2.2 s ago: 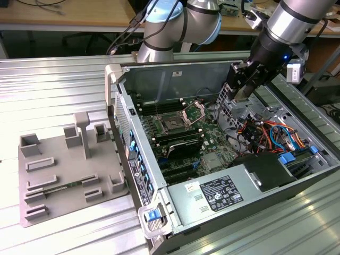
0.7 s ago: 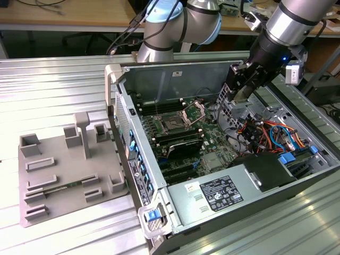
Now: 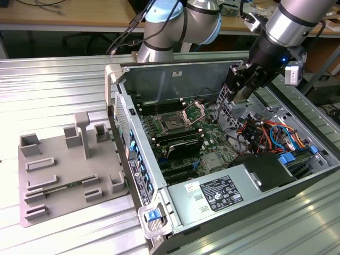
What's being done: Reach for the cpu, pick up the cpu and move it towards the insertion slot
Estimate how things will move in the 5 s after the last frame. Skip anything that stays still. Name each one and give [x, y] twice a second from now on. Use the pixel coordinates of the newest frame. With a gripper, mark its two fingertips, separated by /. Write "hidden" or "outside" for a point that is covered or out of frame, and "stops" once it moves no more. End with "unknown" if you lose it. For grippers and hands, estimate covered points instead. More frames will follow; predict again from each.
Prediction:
square CPU chip: [240, 101] [240, 102] [239, 103] [238, 104] [237, 104] [235, 105] [234, 105] [233, 105] [231, 105] [229, 106] [227, 106]
gripper: [243, 96]/[230, 98] [243, 97]/[229, 99] [243, 98]/[229, 100] [241, 100]/[228, 102] [241, 100]/[228, 102] [241, 101]/[227, 103] [239, 101]/[225, 103] [237, 101]/[223, 103] [235, 102]/[221, 104] [233, 102]/[219, 104] [232, 102]/[218, 104]

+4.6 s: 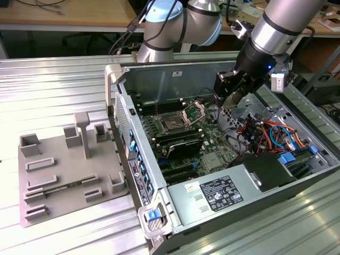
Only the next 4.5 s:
square CPU chip: [229, 106] [227, 106] [225, 106] [223, 107] [221, 107] [219, 106] [217, 104] [215, 103] [213, 101] [210, 100]
gripper: [233, 102]/[219, 104] [231, 102]/[217, 104] [229, 102]/[215, 104] [227, 102]/[213, 104] [225, 102]/[211, 104] [223, 102]/[209, 104] [221, 100]/[207, 102] [220, 98]/[205, 100] [218, 97]/[203, 99] [216, 97]/[201, 98]

